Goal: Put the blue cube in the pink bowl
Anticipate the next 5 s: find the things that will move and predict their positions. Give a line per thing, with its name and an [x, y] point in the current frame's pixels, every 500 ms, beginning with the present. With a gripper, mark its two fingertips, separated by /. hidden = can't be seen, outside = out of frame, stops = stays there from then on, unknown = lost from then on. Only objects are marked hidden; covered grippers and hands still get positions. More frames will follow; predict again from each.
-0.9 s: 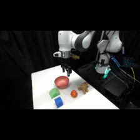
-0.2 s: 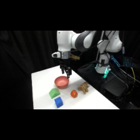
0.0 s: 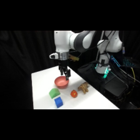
blue cube: [59, 102] [59, 102] [59, 102] [59, 102] [59, 102] [59, 102] [58, 102] [58, 101] [58, 96] [61, 87] [62, 79]
gripper: [62, 75]/[67, 80] [57, 79]/[62, 85] [53, 84]/[57, 91] [53, 90]/[56, 98] [55, 95]/[58, 103] [57, 97]/[60, 106] [58, 101]/[60, 106] [58, 101]/[60, 106] [57, 94]/[59, 99] [60, 86]/[62, 90] [62, 78]/[63, 81]

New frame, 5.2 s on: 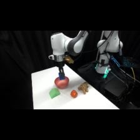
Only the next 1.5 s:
blue cube: [62, 76] [62, 75] [62, 77] [63, 80]

